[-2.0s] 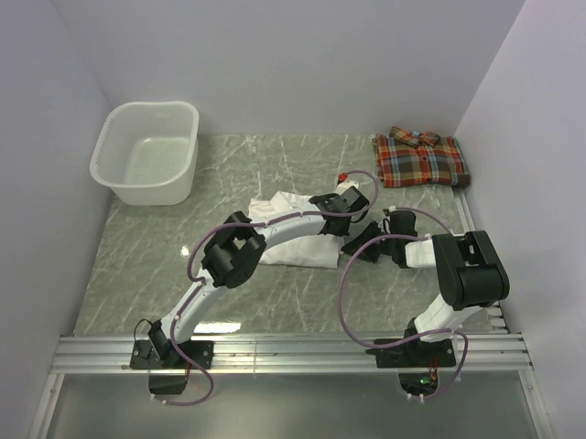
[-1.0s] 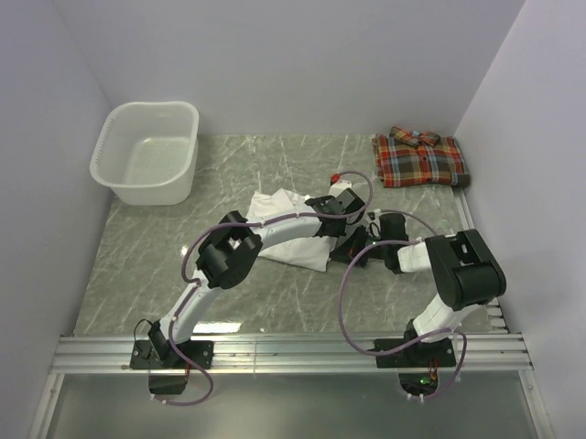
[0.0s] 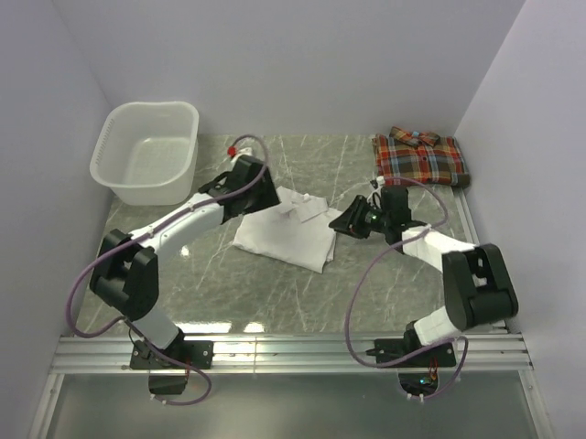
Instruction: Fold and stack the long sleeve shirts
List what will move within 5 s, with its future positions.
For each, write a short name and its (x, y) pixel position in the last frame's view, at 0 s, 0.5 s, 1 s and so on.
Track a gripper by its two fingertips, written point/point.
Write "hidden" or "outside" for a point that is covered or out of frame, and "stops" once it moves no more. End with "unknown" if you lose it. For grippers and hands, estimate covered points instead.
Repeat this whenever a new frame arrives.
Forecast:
white collared shirt: (289, 229) (289, 229) (289, 229) (289, 229) (289, 229) (289, 229) (285, 230) (279, 232) (272, 234) (272, 234) (265, 240)
red plaid shirt: (420, 160) (420, 160) (420, 160) (420, 160) (420, 160) (406, 173) (383, 195) (372, 203) (367, 206) stops
robot's left gripper: (259, 205)/(278, 199) (232, 244)/(249, 235) (225, 226)/(250, 217) (210, 227)/(236, 221) (199, 223)/(225, 216) (198, 219)/(223, 211) (198, 212)/(224, 204) (202, 216)/(227, 207) (214, 234)/(237, 225) (218, 241)/(240, 230) (214, 267)/(234, 253)
robot's right gripper: (330, 224)/(334, 227) (338, 223)/(342, 226) (391, 170)/(406, 187) (405, 178)/(409, 199) (414, 170)/(415, 184) (403, 193)/(403, 193) (374, 222)/(374, 222) (357, 229)/(357, 235) (337, 236)/(348, 251) (300, 248)/(316, 257) (287, 246)/(305, 251)

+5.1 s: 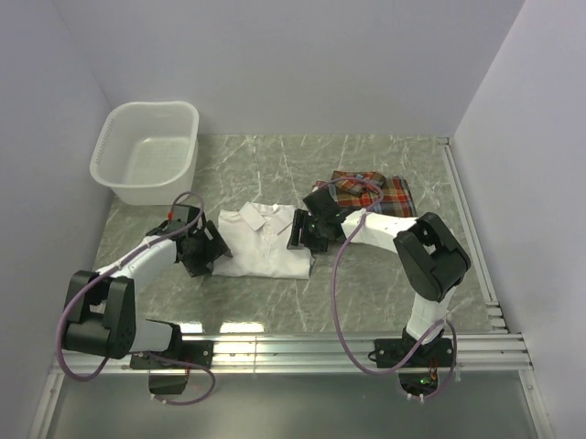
white collared shirt: (264, 241) (263, 241) (263, 241) (302, 216) (359, 184) (367, 197) (371, 204) stops
robot's left gripper: (210, 270)/(230, 255) (220, 257)/(231, 249) (230, 252)/(230, 252) (253, 206)/(253, 206) (319, 194)/(319, 194) (338, 215)/(338, 215) (320, 222)/(337, 217) (324, 188)/(343, 183) (332, 210)/(345, 207) (322, 199)/(346, 194) (233, 159)/(265, 146)
robot's right gripper: (289, 247)/(306, 251) (288, 248)/(302, 250) (294, 250)/(294, 250) (318, 198)/(318, 198) (390, 180)/(390, 180) (400, 196)/(400, 196) (403, 200)/(413, 202) (406, 156)/(425, 166) (399, 181)/(408, 191) (416, 155)/(430, 168) (476, 134)/(506, 159)

